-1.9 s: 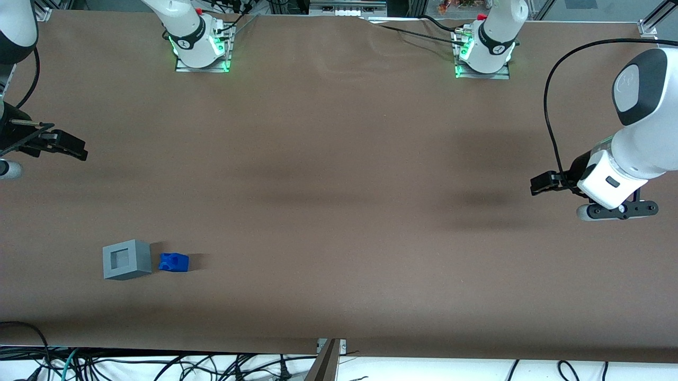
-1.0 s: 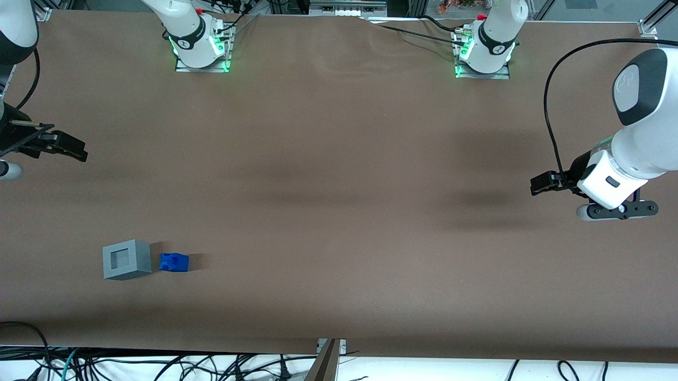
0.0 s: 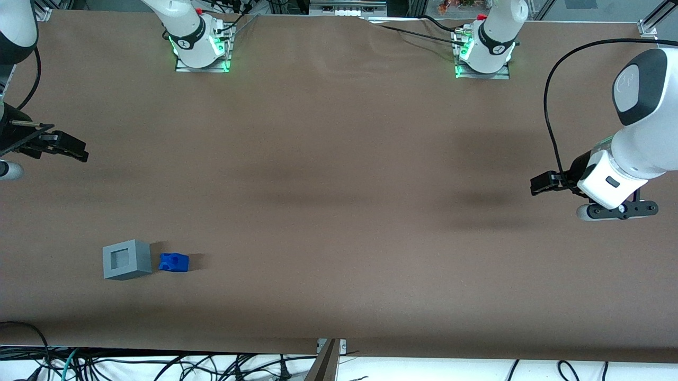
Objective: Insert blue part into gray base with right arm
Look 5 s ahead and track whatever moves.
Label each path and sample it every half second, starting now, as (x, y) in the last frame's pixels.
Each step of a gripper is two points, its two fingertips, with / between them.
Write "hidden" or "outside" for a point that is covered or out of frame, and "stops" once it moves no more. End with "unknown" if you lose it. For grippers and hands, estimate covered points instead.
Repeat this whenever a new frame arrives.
blue part: (174, 262) (174, 262) (174, 262) (174, 262) (174, 262) (174, 262) (175, 262) (175, 261) (139, 255) (123, 263) (112, 268)
gripper: (42, 156)/(84, 158) (46, 159)/(88, 162) (69, 197)/(108, 199) (127, 246)/(160, 246) (148, 258)/(178, 257) (153, 264)/(182, 264) (156, 266)/(182, 267) (164, 266)/(180, 266) (126, 262)/(144, 259) (98, 273)/(118, 267) (100, 276)/(118, 271)

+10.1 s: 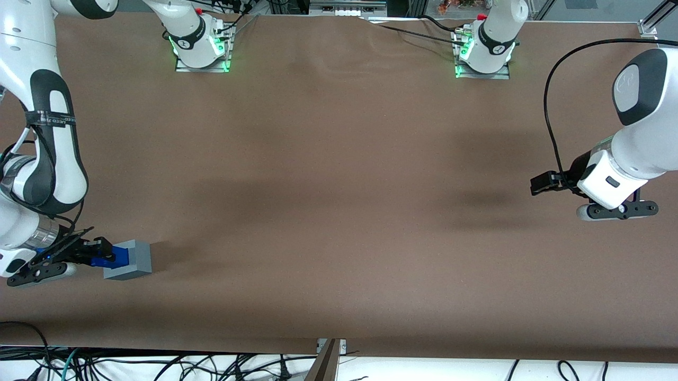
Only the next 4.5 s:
gripper: (97, 263)/(114, 259) (97, 262)/(114, 257) (88, 264)/(106, 260) (94, 264)/(111, 259) (95, 264)/(112, 259) (98, 263)/(115, 259) (101, 263)/(119, 259) (86, 267)/(117, 258) (67, 232)/(100, 225) (42, 175)/(83, 169)

